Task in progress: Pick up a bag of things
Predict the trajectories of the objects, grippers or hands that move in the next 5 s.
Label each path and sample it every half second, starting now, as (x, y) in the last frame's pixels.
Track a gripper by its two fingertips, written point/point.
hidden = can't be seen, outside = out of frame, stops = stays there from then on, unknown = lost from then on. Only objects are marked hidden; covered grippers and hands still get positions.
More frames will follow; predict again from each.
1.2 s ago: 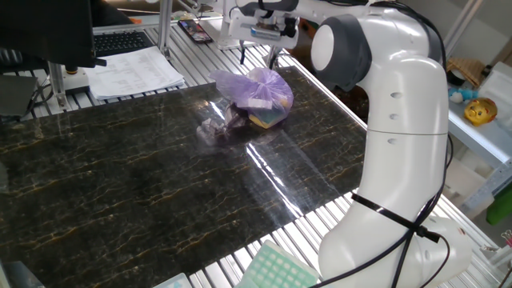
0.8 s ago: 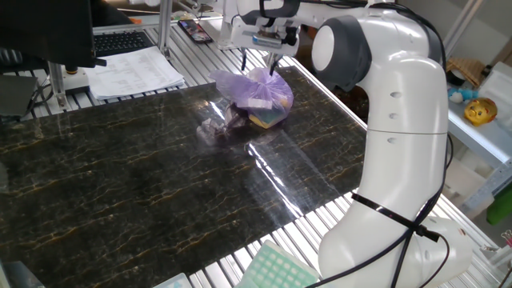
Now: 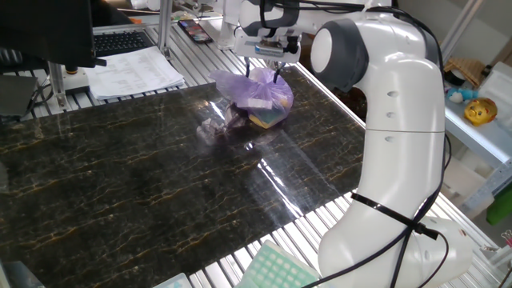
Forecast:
gripper: (272, 82)/(248, 79) (273, 84)/(248, 82) (273, 85)/(248, 82) (271, 86)/(247, 82) (271, 87)/(247, 84) (270, 89)/(246, 88) (270, 90)/(246, 90) (270, 90)/(246, 90) (270, 90)/(246, 90) (267, 90)/(249, 90) (260, 87)/(260, 87)

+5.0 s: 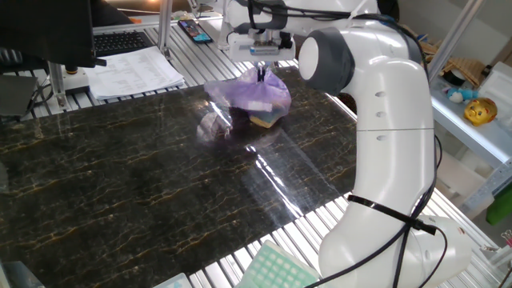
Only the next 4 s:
purple plastic bag of items: (254, 95) (253, 91) (252, 85) (251, 79) (250, 75) (251, 69) (256, 57) (254, 59) (253, 60)
gripper: (260, 87)/(260, 87) (263, 75)/(263, 75) (264, 68)/(264, 68) (263, 61)/(263, 61) (263, 58)/(263, 58) (264, 52)/(264, 52) (270, 37)/(270, 37) (268, 39)/(268, 39) (268, 41)/(268, 41)

